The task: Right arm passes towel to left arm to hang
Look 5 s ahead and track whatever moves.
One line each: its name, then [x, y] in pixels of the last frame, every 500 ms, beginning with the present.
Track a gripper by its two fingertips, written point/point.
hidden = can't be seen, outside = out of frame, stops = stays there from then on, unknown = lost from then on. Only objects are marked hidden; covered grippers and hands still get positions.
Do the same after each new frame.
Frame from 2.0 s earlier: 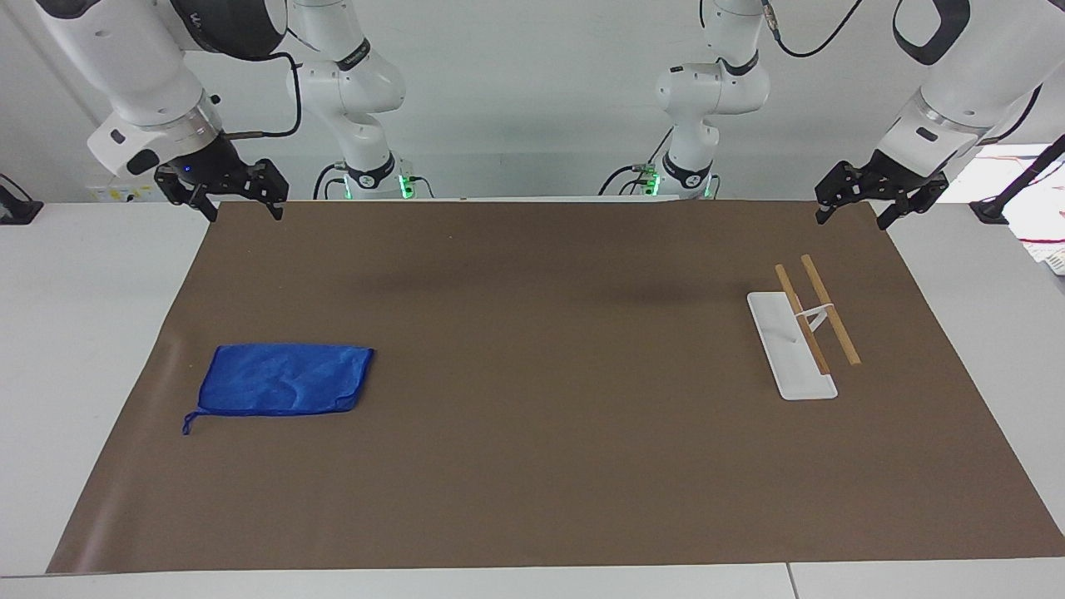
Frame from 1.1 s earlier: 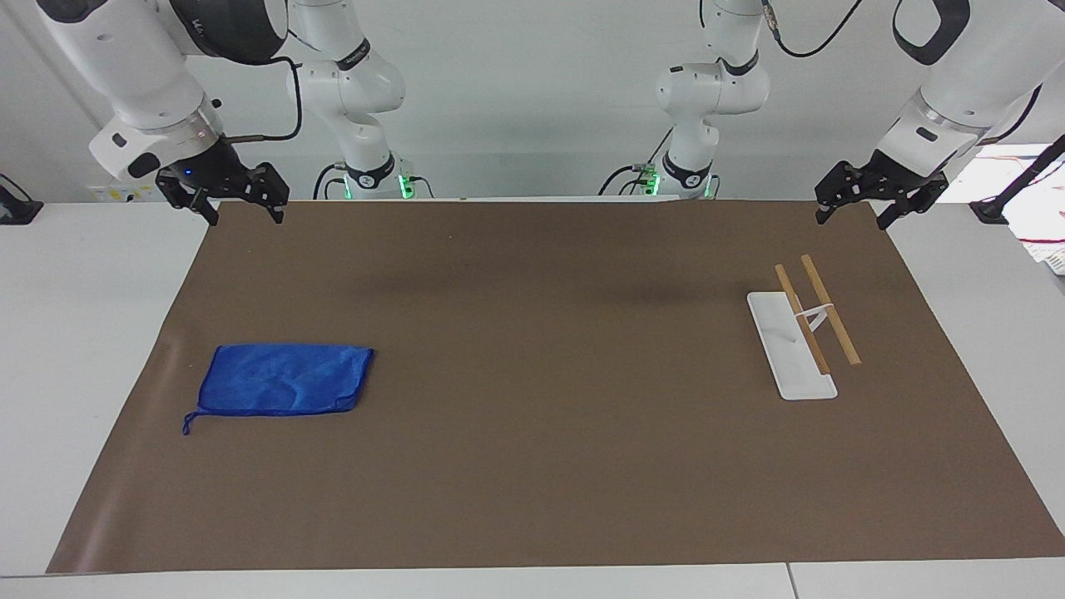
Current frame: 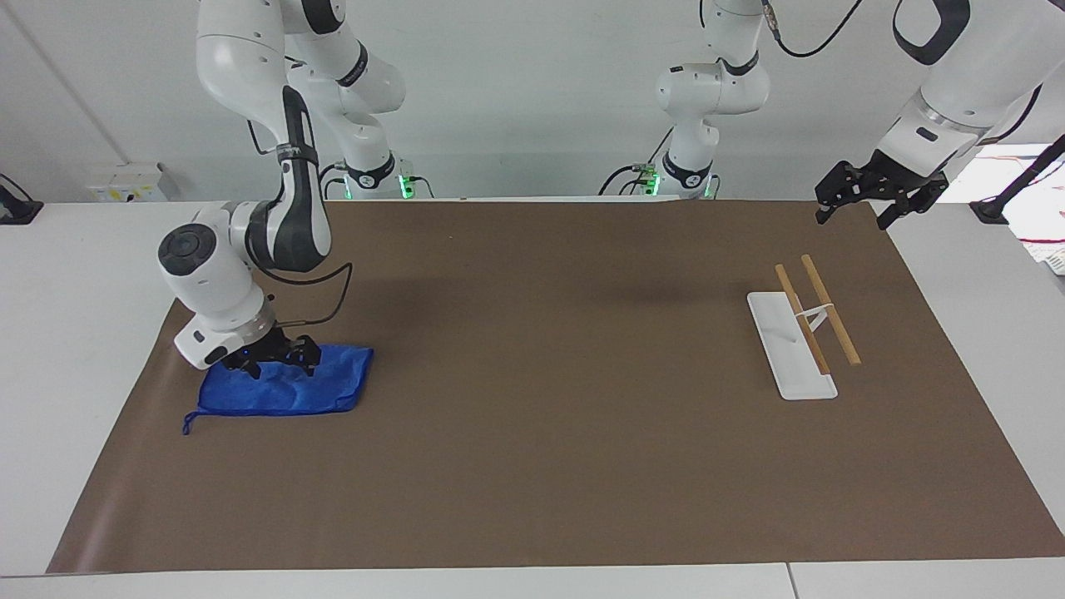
blue towel: [285, 379] [285, 379] [285, 379] [285, 381] [294, 380] [352, 371] [458, 343] [568, 310] [640, 280] [682, 260] [684, 261]
robot's left gripper: [824, 219]/[880, 224] [824, 219]/[880, 224] [824, 219]/[880, 224] [824, 219]/[880, 224] [824, 219]/[880, 224] [824, 219]/[880, 224] [824, 219]/[880, 224] [824, 219]/[880, 224] [822, 219]/[878, 224] [780, 244]/[832, 242] [722, 283]/[756, 271]
robot's right gripper: [257, 377]/[307, 374] [264, 381]/[313, 377] [268, 383]/[315, 379] [282, 383]/[311, 380] [298, 377]/[301, 376] [328, 357]/[331, 357] [444, 322]/[447, 323] [564, 292]/[567, 293] [633, 267]/[635, 268] [680, 244]/[681, 246] [684, 247]/[685, 249]

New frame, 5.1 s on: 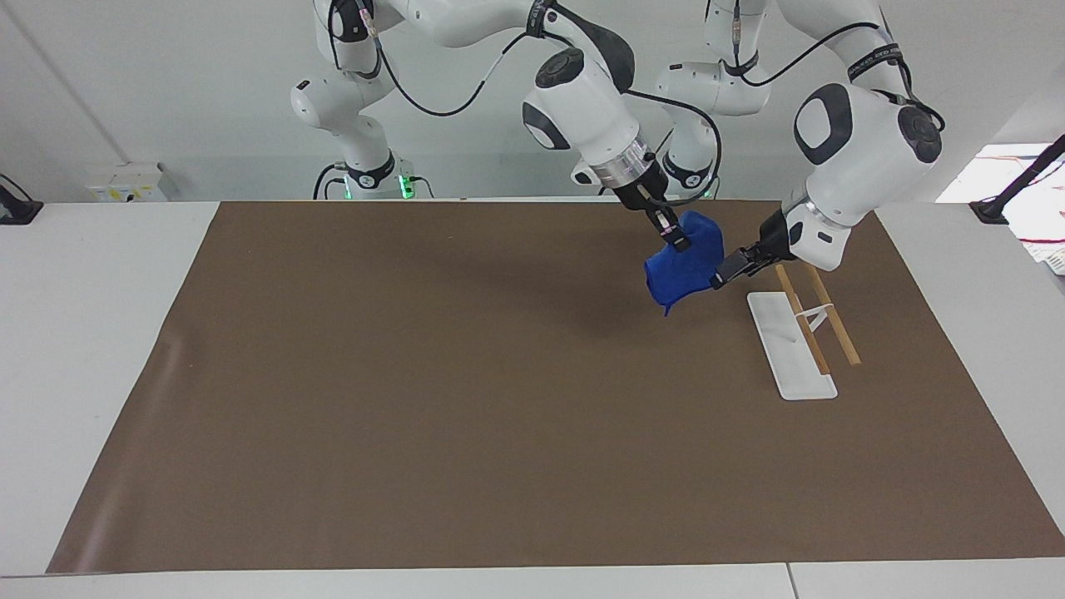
blue towel: [684, 261] [684, 261] [686, 264] [691, 281] [732, 311] [783, 312] [816, 315] [830, 319] [828, 314] [831, 317] [837, 324]
robot's left gripper: [716, 285]/[747, 273] [697, 294]/[715, 281] [703, 292]/[706, 290] [718, 301]/[718, 300] [763, 305]/[764, 305] [826, 297]/[826, 297] [876, 302]/[876, 302] [899, 306]/[898, 305] [889, 288]/[888, 288] [904, 305]/[903, 304] [920, 311]/[918, 310]
robot's right gripper: [683, 247]/[684, 249] [683, 248]/[684, 250] [682, 249]/[683, 251] [679, 252]/[681, 256] [616, 257]/[647, 277] [473, 302]/[521, 313] [327, 275]/[381, 279] [235, 221]/[297, 222] [225, 232]/[285, 232] [218, 228]/[277, 230] [216, 230]/[275, 232]

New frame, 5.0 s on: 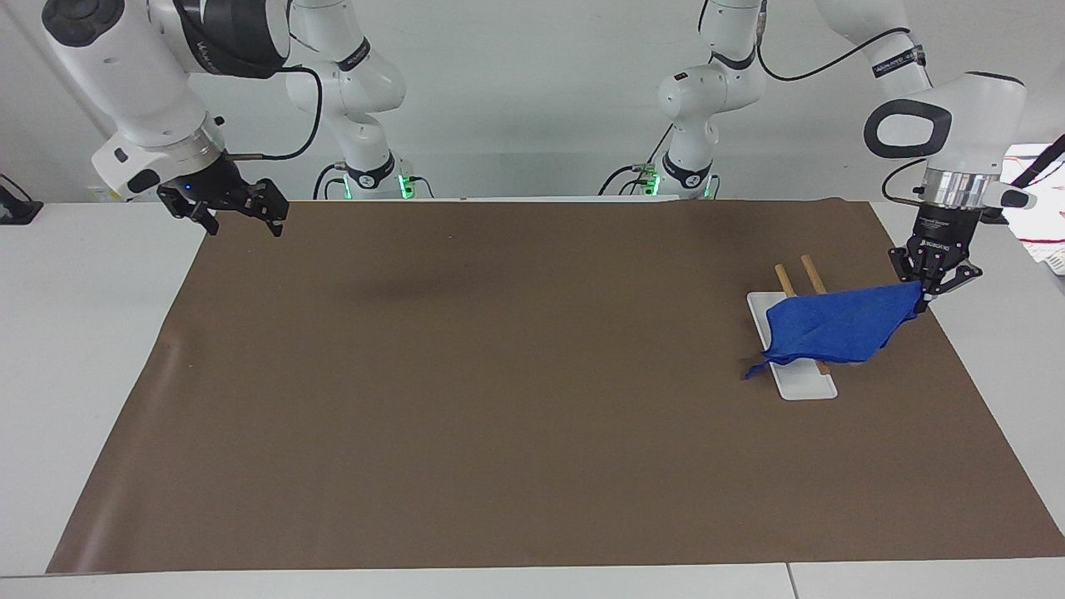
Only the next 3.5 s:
blue towel: [837, 324] [832, 329] [815, 339] stops
robot's left gripper: [920, 311]/[918, 310] [929, 313]/[902, 303] [963, 304]/[913, 285] [955, 312]/[928, 288] [888, 322]/[907, 305] [828, 290]/[870, 280] [819, 263]/[867, 259] [825, 256]/[878, 255]

